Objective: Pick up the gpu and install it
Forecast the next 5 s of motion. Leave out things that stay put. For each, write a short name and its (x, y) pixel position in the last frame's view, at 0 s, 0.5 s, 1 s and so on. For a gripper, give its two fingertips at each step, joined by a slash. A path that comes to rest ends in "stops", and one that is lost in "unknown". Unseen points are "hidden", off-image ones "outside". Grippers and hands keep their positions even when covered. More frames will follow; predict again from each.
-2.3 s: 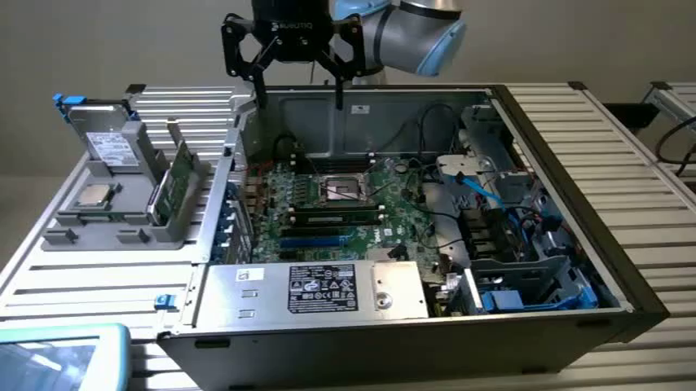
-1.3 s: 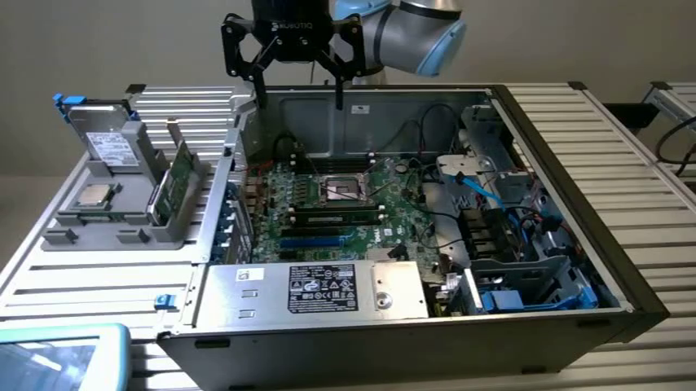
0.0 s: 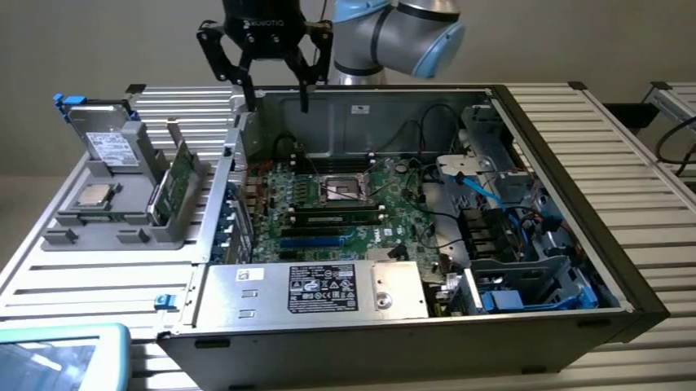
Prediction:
gripper: (305, 106)/(256, 106) (282, 107)/(247, 107) (258, 107)/(239, 107) (240, 107)/(224, 107) (225, 108)/(209, 107) (218, 108)/(192, 108) (203, 112)/(178, 112) (188, 115)/(163, 115) (172, 118)/(148, 118) (157, 120)/(132, 120) (147, 126)/(122, 126)

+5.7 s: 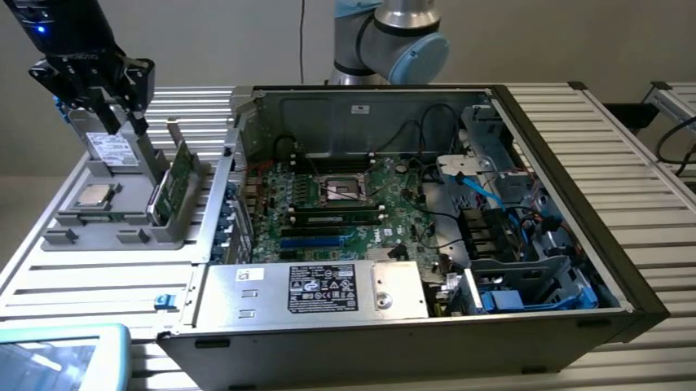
gripper: (145, 129)/(120, 129) (145, 129)/(120, 129) (145, 129)/(120, 129) (147, 134)/(122, 134) (150, 140)/(125, 140) (163, 146)/(138, 146) (167, 151)/(142, 151) (169, 155)/(145, 155) (171, 159)/(148, 159) (173, 163)/(150, 163) (174, 166)/(151, 166)

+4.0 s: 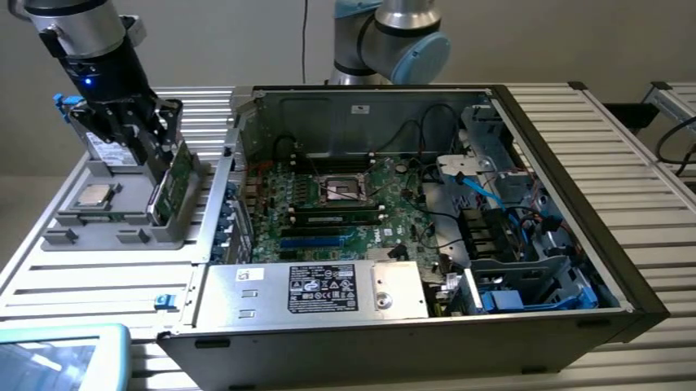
gripper: (171, 159)/(148, 159) (173, 163)/(150, 163) (174, 166)/(151, 166) (173, 170)/(150, 170) (175, 174)/(152, 174) (177, 178)/(154, 178) (177, 180)/(155, 180) (177, 180)/(155, 180) (175, 181)/(158, 180) stops

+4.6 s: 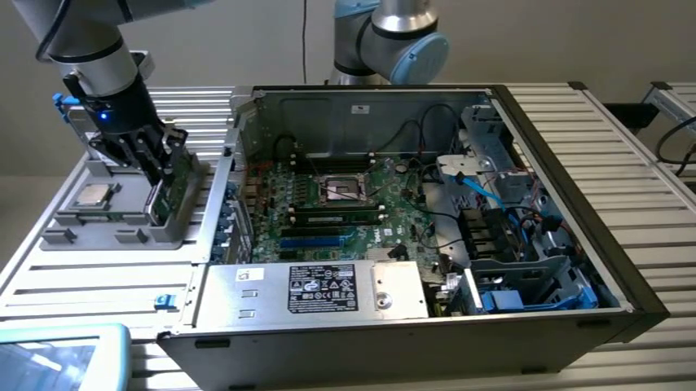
green graphics card: (170, 185) (170, 185) (170, 185) (170, 185) (167, 181) (164, 175) (159, 163) (154, 152) (149, 140) (143, 128) (136, 115)
gripper: (172, 181)/(161, 181) (172, 181)/(161, 181) (172, 181)/(161, 181) (172, 181)/(161, 181) (172, 180)/(161, 180) (167, 170)/(156, 170) (162, 159)/(150, 159) (156, 147)/(145, 147) (151, 134)/(138, 134) (145, 121)/(132, 121) (138, 107)/(125, 107)

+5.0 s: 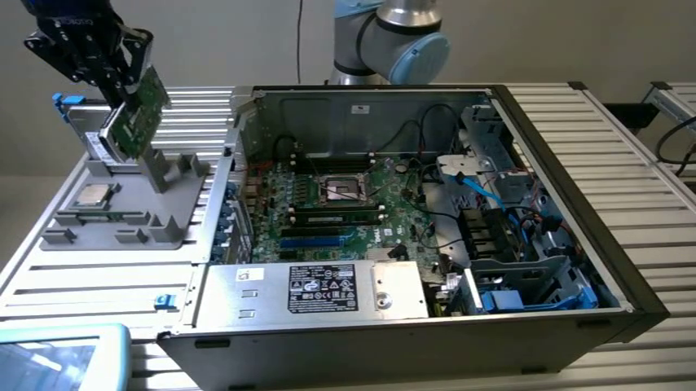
green graphics card: (136, 115) (128, 100) (122, 87) (117, 77) (112, 66) (108, 58) (104, 50) (102, 47) (100, 47) stops
gripper: (138, 107)/(125, 107) (131, 91)/(117, 91) (125, 78)/(111, 78) (121, 70)/(107, 70) (114, 55)/(100, 55) (107, 38)/(91, 38) (104, 33)/(88, 33) (104, 32)/(87, 33) (103, 32)/(86, 33) stops

